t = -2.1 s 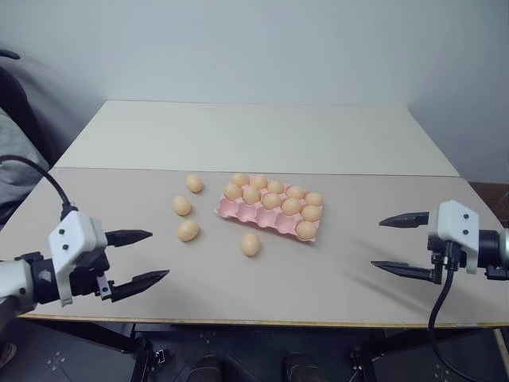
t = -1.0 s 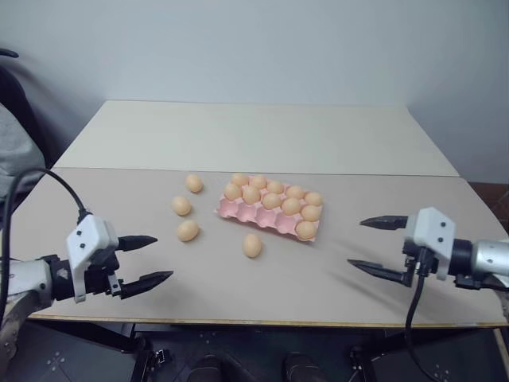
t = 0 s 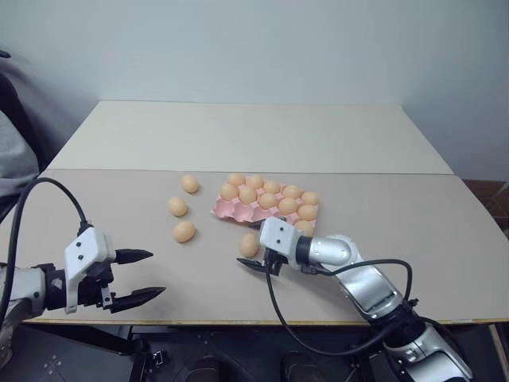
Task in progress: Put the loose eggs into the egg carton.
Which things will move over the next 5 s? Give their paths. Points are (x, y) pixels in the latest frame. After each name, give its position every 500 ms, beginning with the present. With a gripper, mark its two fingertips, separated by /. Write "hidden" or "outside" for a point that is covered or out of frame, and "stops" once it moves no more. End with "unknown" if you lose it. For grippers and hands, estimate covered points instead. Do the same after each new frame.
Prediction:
brown egg: (249, 245) (248, 245) (259, 231) (275, 215) (281, 222) (282, 222) (284, 223) stops
brown egg: (184, 232) (184, 232) (184, 232) (183, 232) (182, 232) (184, 232) (186, 231) (188, 230) (191, 229) (211, 223) (245, 212)
left gripper: (154, 254)/(166, 288) (154, 254)/(167, 288) (154, 254)/(167, 288) (155, 253)/(168, 287) (158, 251)/(171, 286) (155, 236)/(173, 266) (150, 217)/(175, 242) (179, 212)/(199, 233) (196, 216)/(209, 231) (224, 214)/(233, 225) (262, 203)/(269, 216)
right gripper: (248, 225)/(236, 259) (244, 231)/(233, 261) (253, 218)/(243, 244) (270, 200)/(259, 222) (279, 195)/(263, 222) (294, 205)/(281, 238) (313, 218)/(304, 257) (319, 221)/(309, 261) (324, 223)/(311, 262) (330, 218)/(314, 257) (337, 213)/(317, 250)

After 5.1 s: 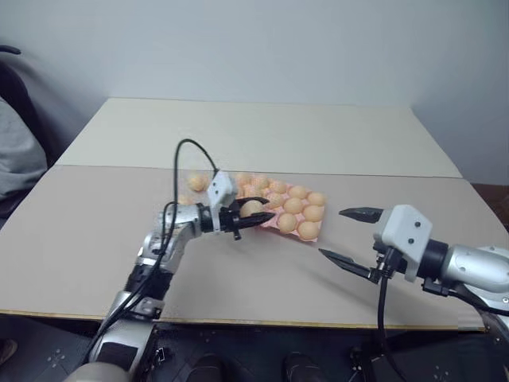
brown egg: (251, 210) (263, 210) (266, 216) stops
brown egg: (184, 205) (183, 205) (182, 205) (182, 205) (183, 205) (184, 204) (185, 204) (188, 202) (200, 191) (228, 202) (250, 210)
left gripper: (270, 201)/(276, 214) (276, 189)/(286, 207) (274, 176)/(290, 201) (207, 188)/(224, 216) (184, 189)/(204, 212) (175, 185)/(199, 201) (182, 189)/(203, 202) (189, 193)/(206, 204) (208, 182)/(221, 193) (232, 183)/(247, 201) (246, 182)/(262, 207)
right gripper: (338, 213)/(318, 249) (342, 215)/(320, 251) (344, 216)/(321, 251) (337, 217)/(317, 253) (332, 219)/(314, 257) (326, 222)/(312, 262) (329, 228)/(314, 266) (334, 229)/(317, 267) (335, 230)/(317, 267) (338, 231)/(318, 269) (341, 232)/(320, 270)

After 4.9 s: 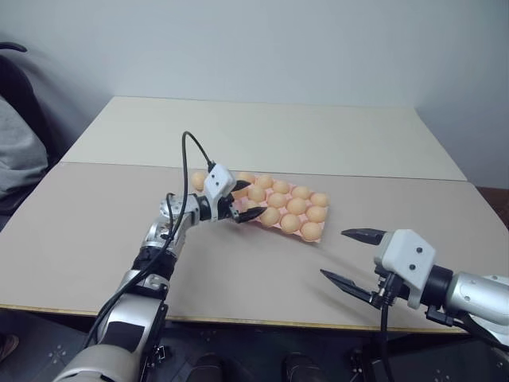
brown egg: (200, 181) hidden (199, 182) (199, 182) (199, 182) (199, 182) (199, 182) (199, 182) (201, 181) (212, 178) (231, 193)
left gripper: (251, 183)/(267, 208) (217, 183)/(234, 208) (148, 206)/(171, 231) (141, 185)/(171, 200) (163, 170)/(192, 179) (185, 165)/(213, 173) (189, 172)/(215, 179) (191, 176)/(215, 183) (195, 176)/(211, 181) (205, 173)/(222, 180) (227, 182)/(241, 197)
right gripper: (341, 232)/(320, 270) (340, 232)/(319, 269) (332, 228)/(315, 266) (326, 224)/(311, 263) (328, 226)/(313, 264) (333, 228)/(316, 266) (336, 230)/(319, 268) stops

